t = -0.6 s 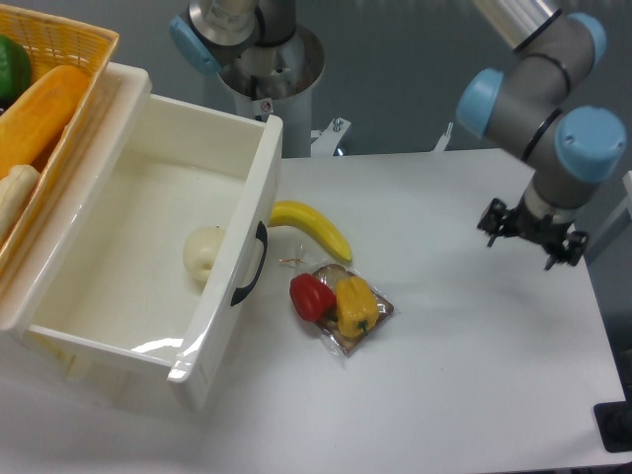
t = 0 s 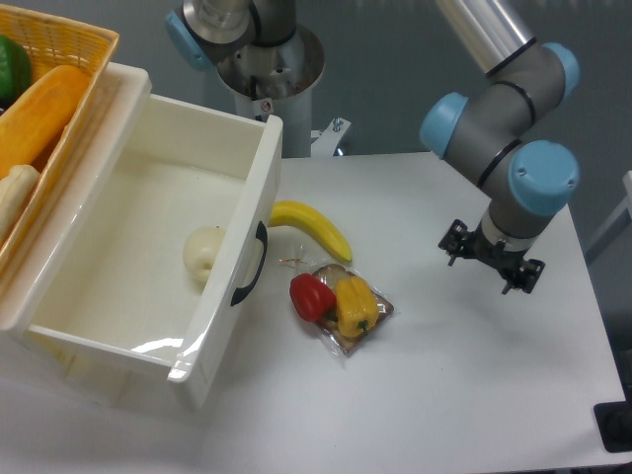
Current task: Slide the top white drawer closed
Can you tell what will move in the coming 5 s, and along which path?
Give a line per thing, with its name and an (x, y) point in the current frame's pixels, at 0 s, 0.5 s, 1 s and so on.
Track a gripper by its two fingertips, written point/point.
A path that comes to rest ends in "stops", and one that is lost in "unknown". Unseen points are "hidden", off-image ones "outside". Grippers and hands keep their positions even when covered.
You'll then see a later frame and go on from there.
white drawer with black handle: (154, 247) (154, 247) (154, 247) (154, 247) (153, 246) (146, 243) (126, 240) (100, 242) (87, 238) (71, 232) (45, 224)
pale white pear: (206, 254) (206, 254) (206, 254) (206, 254) (206, 253) (199, 249) (180, 247) (155, 249) (145, 245) (131, 240) (107, 232)
white drawer cabinet: (35, 242) (35, 242) (35, 242) (35, 242) (35, 242) (35, 242) (30, 241) (20, 240) (13, 238) stops
yellow wicker basket: (30, 118) (30, 118) (30, 118) (30, 118) (30, 118) (30, 118) (24, 116) (13, 112) (6, 111) stops
long orange vegetable: (35, 120) (35, 120) (35, 120) (35, 120) (35, 120) (35, 120) (28, 119) (14, 115) (7, 112) stops
long cream-colored food item: (9, 200) (9, 200) (9, 200) (9, 200) (9, 200) (9, 200) (6, 195) (0, 183) hidden hidden hidden
gripper: (510, 288)/(458, 262) (473, 296)/(422, 272) (405, 294)/(374, 281) (312, 276)/(306, 274) (278, 273)/(276, 272) (266, 264)/(265, 264) (246, 263)/(244, 262) (219, 262)/(218, 261) (209, 254)/(208, 253) (199, 249)/(197, 248) (171, 241)/(170, 241)

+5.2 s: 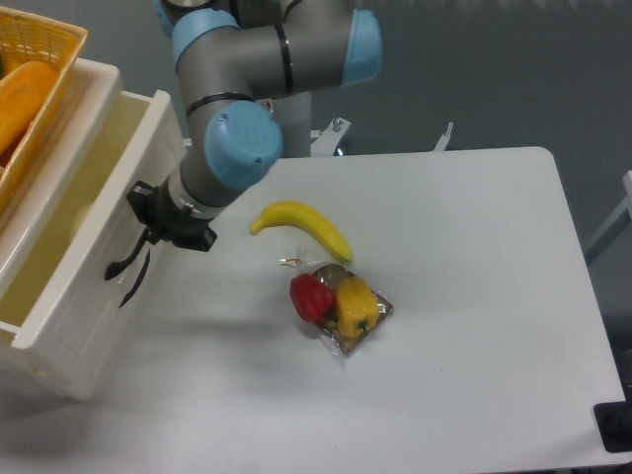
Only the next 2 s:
white drawer with black handle: (31, 220) (7, 214) stops
gripper: (154, 238)/(152, 237) (126, 232)/(124, 231) (121, 231)/(119, 230) (168, 251)/(139, 233) (291, 285)/(236, 263)

